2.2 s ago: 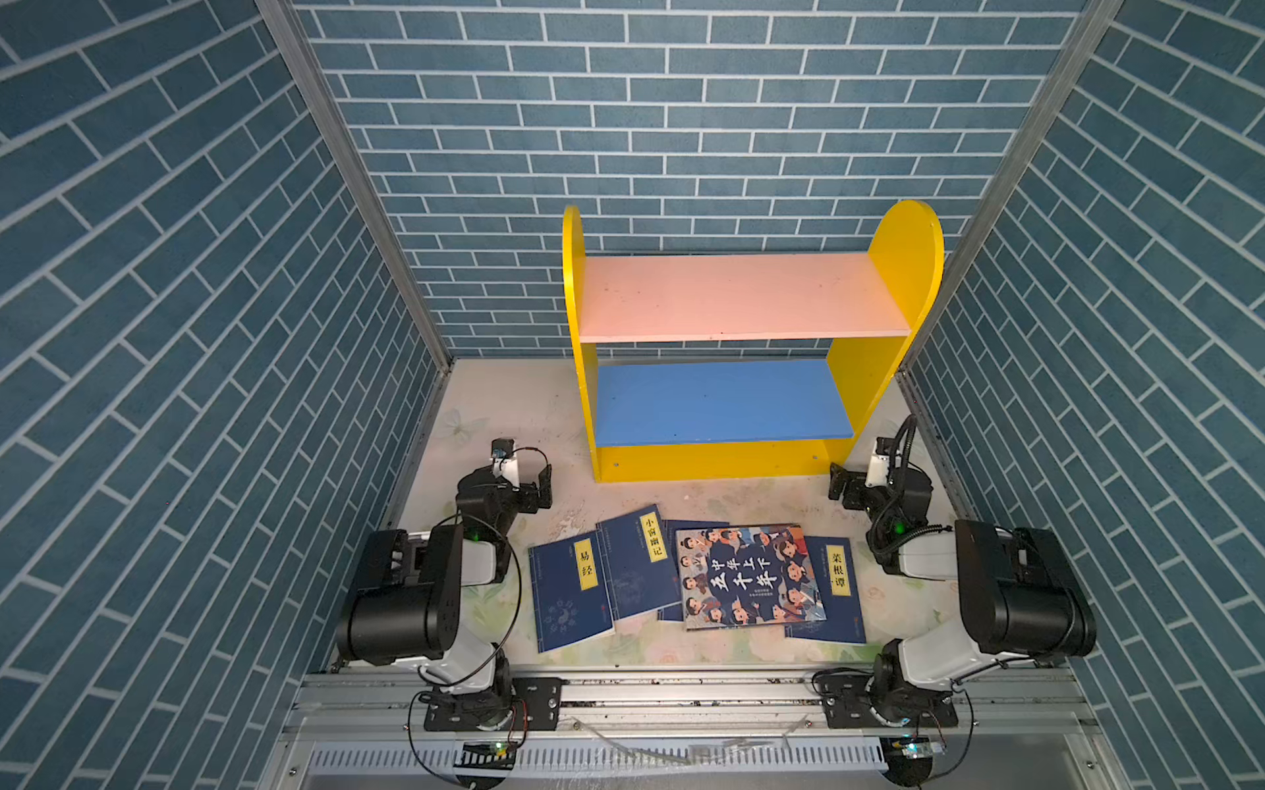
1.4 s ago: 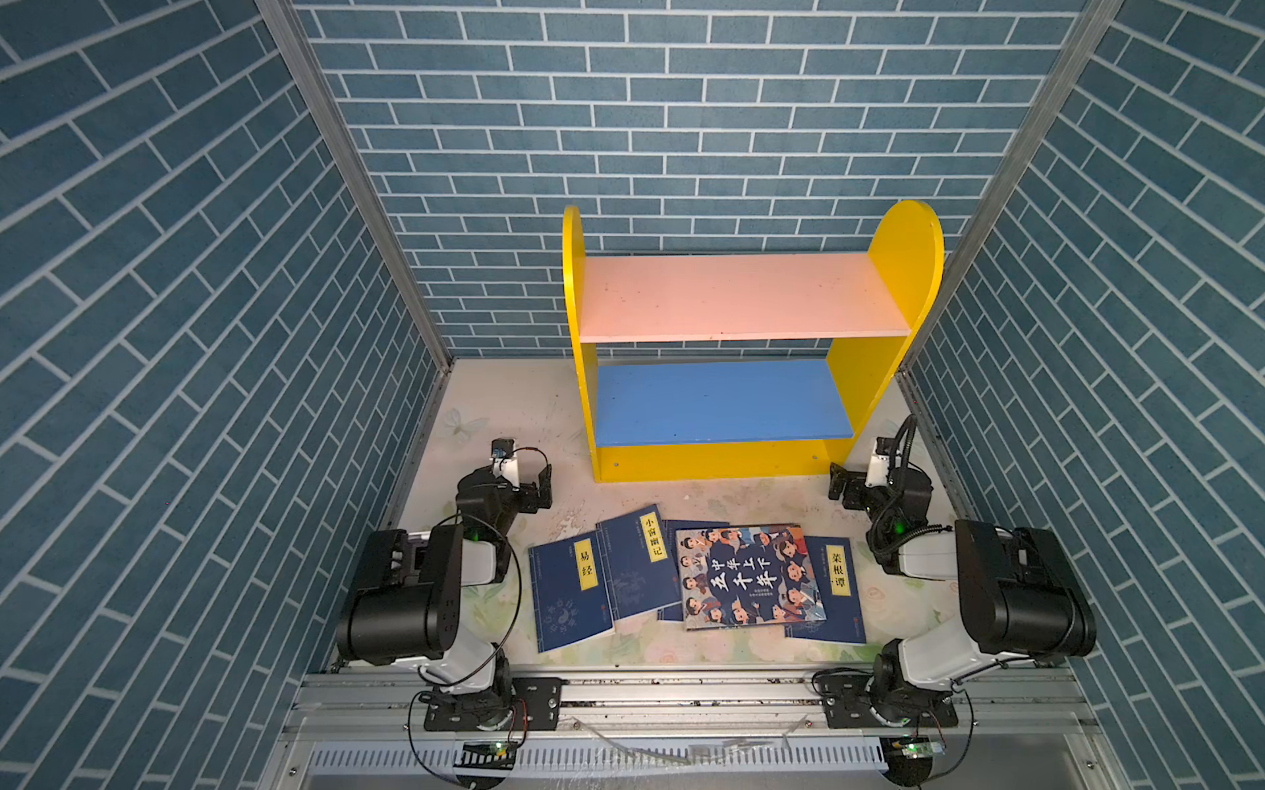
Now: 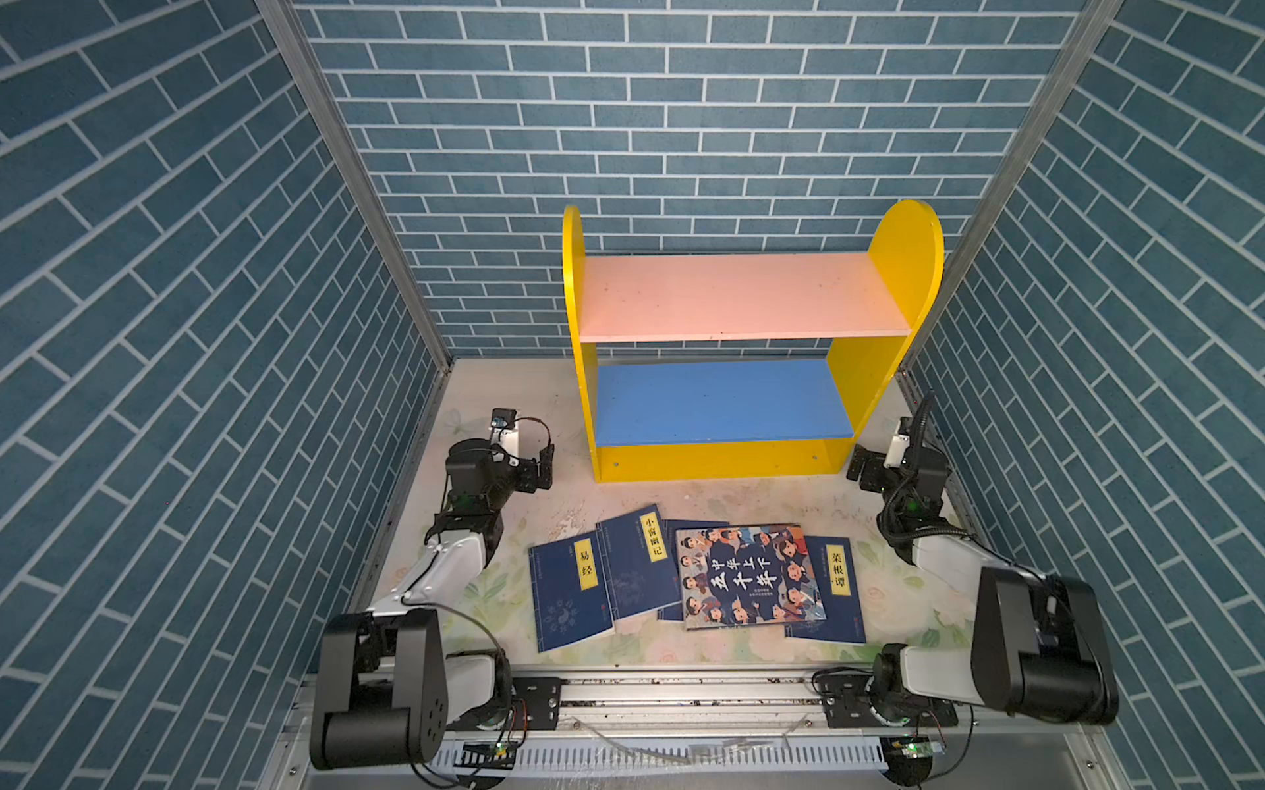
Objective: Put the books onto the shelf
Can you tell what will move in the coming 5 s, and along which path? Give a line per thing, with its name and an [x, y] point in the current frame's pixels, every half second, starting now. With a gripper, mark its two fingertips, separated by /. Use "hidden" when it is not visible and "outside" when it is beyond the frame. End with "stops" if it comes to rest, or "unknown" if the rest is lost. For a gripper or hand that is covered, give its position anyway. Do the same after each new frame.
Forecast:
robot's left gripper: [505, 441]/[553, 448] [520, 459]/[565, 467] [555, 475]/[597, 484] [596, 497]/[632, 495] [627, 514]/[660, 514] [638, 505]/[671, 506] [637, 508]/[670, 509] [638, 508]/[671, 509] [639, 511]/[672, 510] [640, 511]/[673, 509] [655, 505]/[688, 510]
robot's right gripper: [857, 449]/[906, 457] [879, 463]/[930, 489] [828, 517]/[862, 544] [797, 560]/[820, 593] [784, 576]/[806, 612] [745, 579]/[778, 604] [731, 605]/[764, 629] [723, 604]/[748, 632] [725, 603]/[746, 630] [732, 597]/[754, 621] [730, 591]/[747, 613]

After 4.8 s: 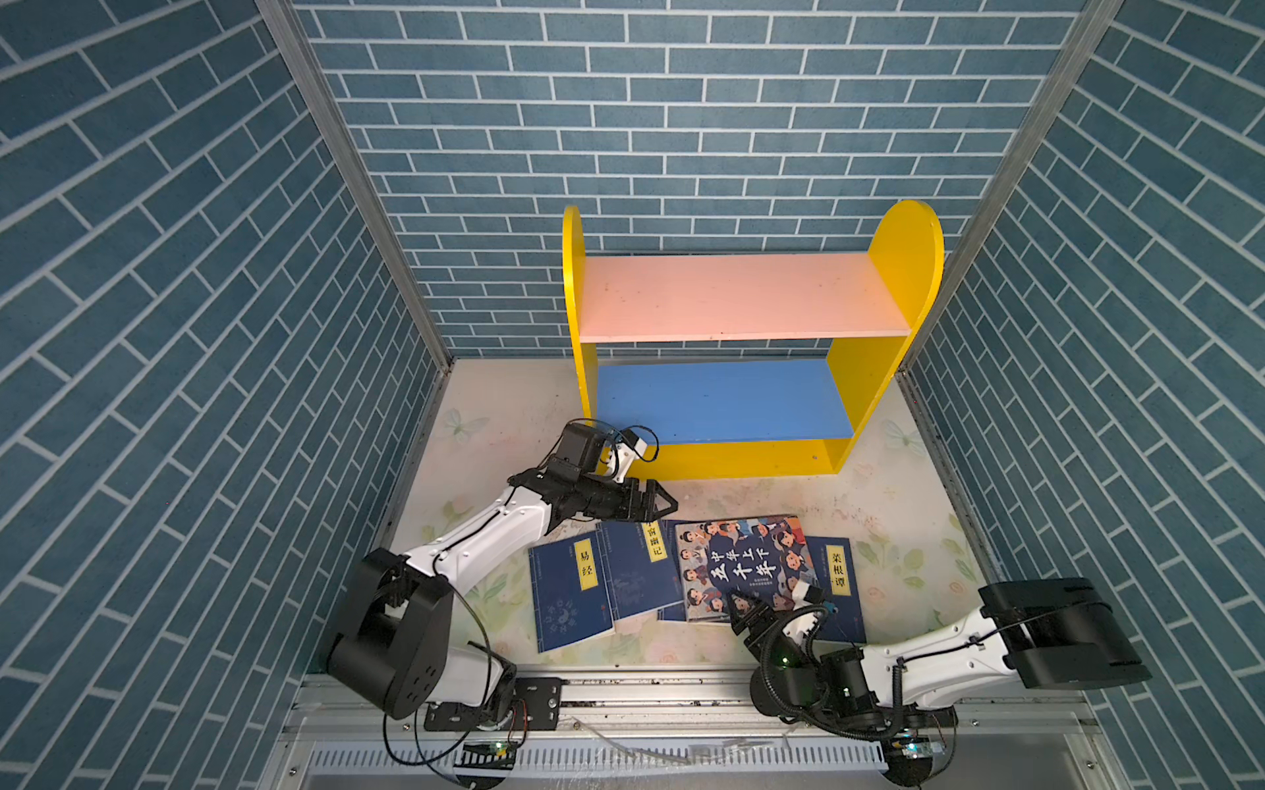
illustrated hardcover book: [749, 567] [749, 567] [749, 567] [749, 564] [758, 560] [768, 557] [779, 554] [782, 537] [783, 517] [783, 491] [780, 473]
robot's left gripper: [644, 507]/[676, 507] [681, 497]/[715, 512] [686, 506]/[720, 524] [700, 516]/[727, 530] [705, 518]/[730, 533] [702, 495]/[729, 515] [673, 481]/[701, 497] [645, 488]/[670, 489] [656, 515]/[678, 504] [675, 520]/[694, 508] [693, 493]/[708, 477]
robot's right gripper: [731, 592]/[749, 614] [731, 591]/[747, 613] [732, 591]/[748, 613] [730, 586]/[740, 606] [736, 592]/[737, 598] [735, 592]/[735, 599] [766, 579]/[769, 587] [774, 571]/[778, 578] [773, 552]/[777, 559] [770, 528]/[775, 534] [768, 511]/[773, 516]

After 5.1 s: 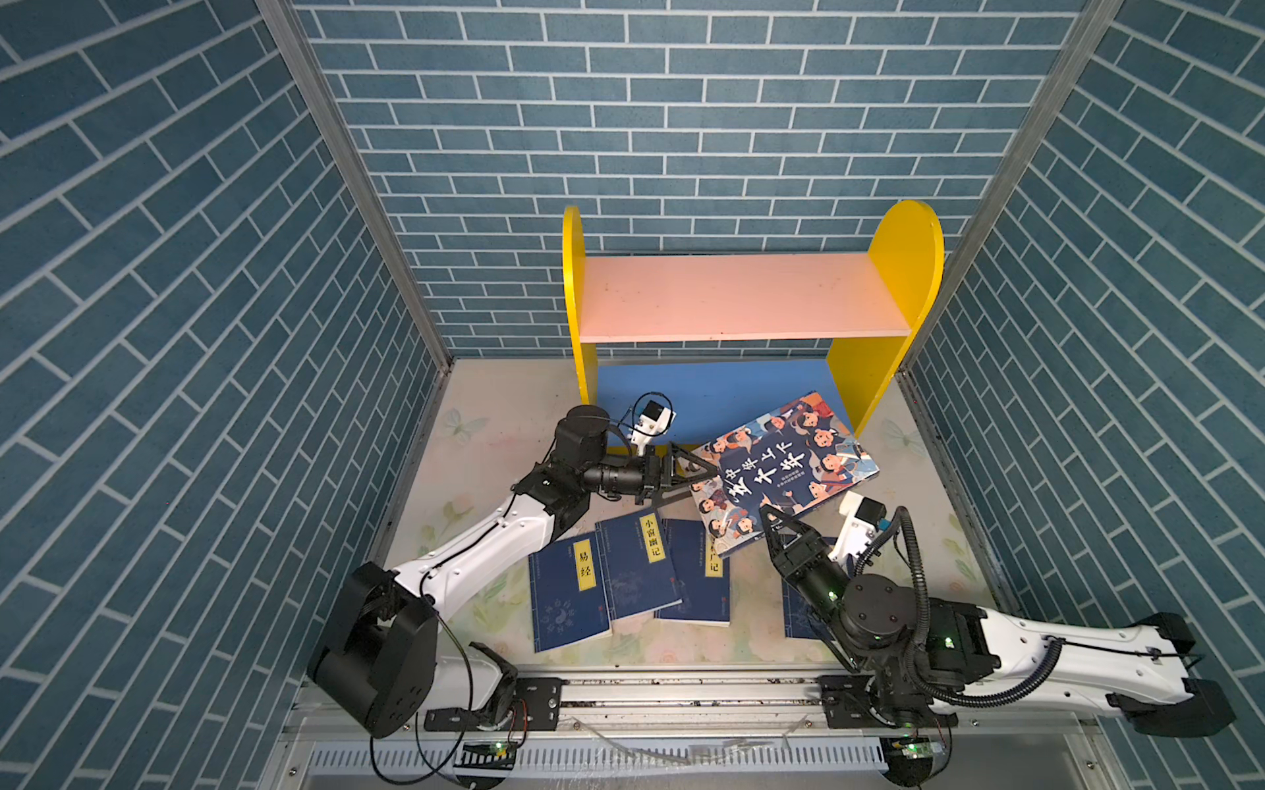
illustrated hardcover book: [779, 470] [774, 450] [769, 431] [754, 424] [739, 424] [735, 426] [734, 423] [732, 416] [733, 408] [719, 401] [713, 393]
robot's left gripper: [700, 487]/[715, 472] [708, 470]/[718, 455] [712, 441]/[714, 435] [696, 433]/[697, 425] [683, 434]/[684, 426] [677, 436]/[679, 429] [676, 432]/[678, 426] [673, 423]/[675, 417] [673, 423]/[675, 417] [655, 430]/[665, 418] [619, 416]/[637, 414]
robot's right gripper: [765, 507]/[770, 512] [757, 486]/[761, 491] [751, 466]/[753, 473] [741, 458]/[746, 470] [750, 458]/[752, 469] [751, 461]/[753, 467] [751, 455]/[753, 461] [745, 444]/[750, 452] [745, 439]/[749, 443] [730, 434]/[734, 438] [729, 417]/[734, 421]

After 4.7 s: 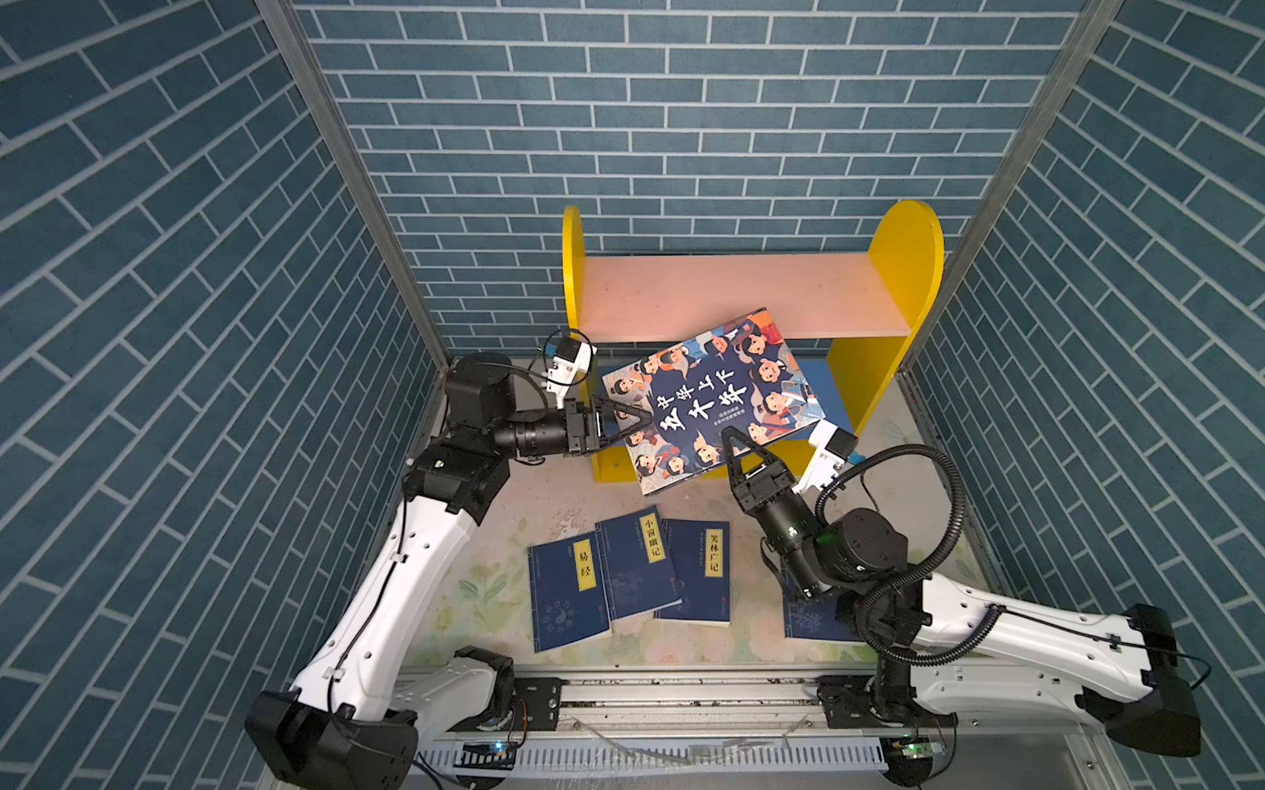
illustrated hardcover book: [712, 399] [714, 389] [706, 377] [719, 316] [699, 290] [683, 282] [668, 282] [668, 286] [668, 291] stops
robot's left gripper: [636, 424]/[650, 417] [608, 408]/[629, 412] [580, 386]/[601, 397] [565, 368]/[588, 378] [557, 350]/[580, 358] [553, 328]/[576, 331] [557, 324]/[577, 323] [559, 321]/[576, 319] [560, 326]/[577, 323] [555, 326]/[577, 326] [543, 337]/[578, 348]
robot's right gripper: [730, 427]/[733, 431] [725, 411]/[730, 416] [720, 399]/[725, 403] [734, 341]/[737, 348] [708, 308]/[713, 316] [692, 287]/[698, 296] [673, 292]/[678, 303] [672, 283]/[679, 307] [681, 296]/[688, 321] [688, 293]/[693, 318] [740, 246]/[754, 263]

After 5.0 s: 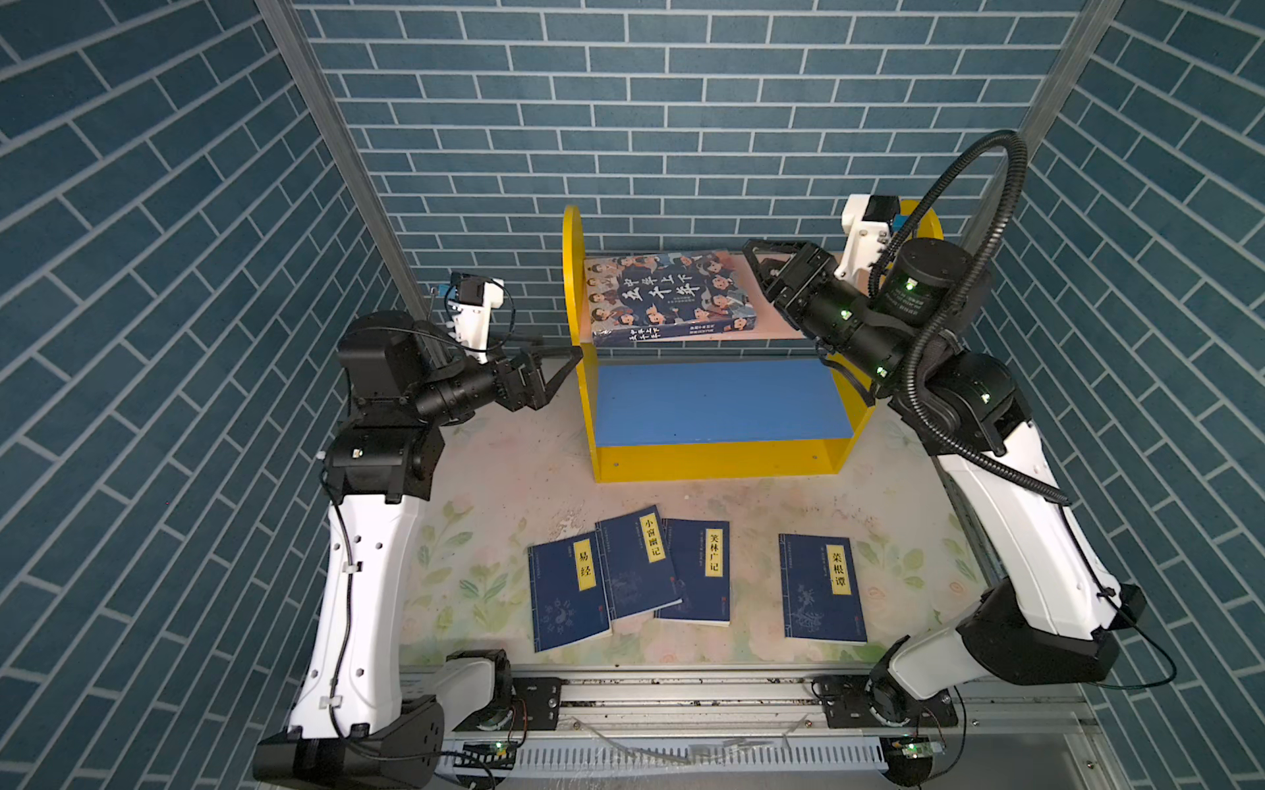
robot's left gripper: [542, 338]/[578, 350] [543, 346]/[582, 369] [554, 338]/[590, 356] [567, 330]/[603, 352] [565, 326]/[599, 344] [565, 326]/[595, 341] [567, 326]/[594, 340] [562, 325]/[598, 343] [537, 348]/[582, 362] [533, 403]/[574, 408] [553, 486]/[589, 478]
robot's right gripper: [744, 245]/[758, 262] [748, 257]/[770, 269] [743, 267]/[762, 280] [728, 280]/[745, 294] [724, 282]/[740, 296] [717, 286]/[734, 300] [715, 287]/[732, 300] [716, 292]/[736, 304] [749, 290]/[772, 299] [775, 392]/[793, 395] [771, 486]/[789, 489]

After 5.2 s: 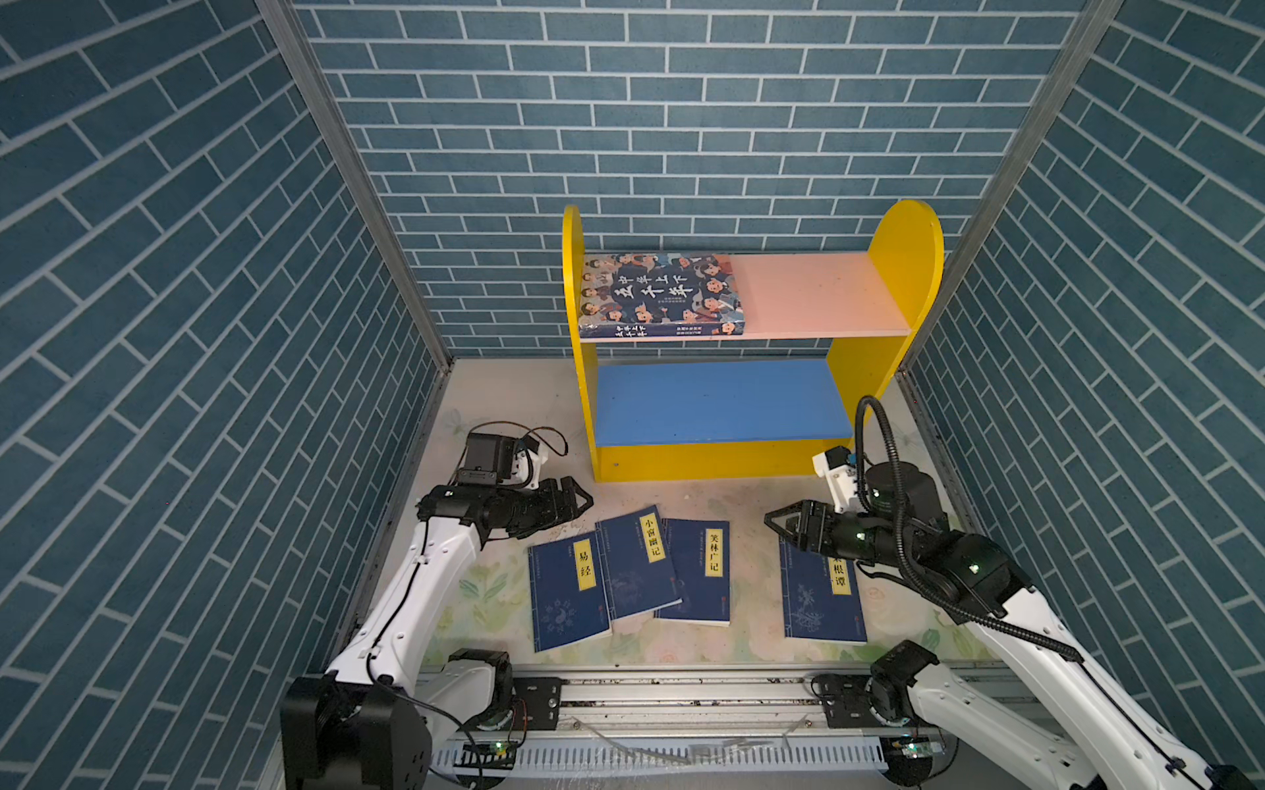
thin blue book with yellow label: [822, 587] [822, 587] [822, 587] [818, 587] [803, 585] [803, 585] [803, 585] [798, 583] [797, 581] [797, 572] [797, 554]
robot's left gripper: [557, 514]/[592, 501] [581, 513]/[611, 506] [655, 532]/[682, 552] [711, 553]/[737, 575] [743, 556]/[772, 572] [755, 563]/[786, 580] [757, 574]/[788, 591] [762, 573]/[791, 588] [761, 574]/[789, 590] [766, 581]/[788, 603] [748, 542]/[765, 565]
robot's right gripper: [767, 516]/[787, 521] [824, 547]/[856, 568] [845, 558]/[875, 589] [829, 566]/[858, 592] [819, 574]/[845, 599] [823, 577]/[847, 603] [815, 581]/[838, 606] [819, 589]/[829, 600] [819, 589]/[821, 591] [822, 574]/[824, 576] [821, 556]/[822, 558]

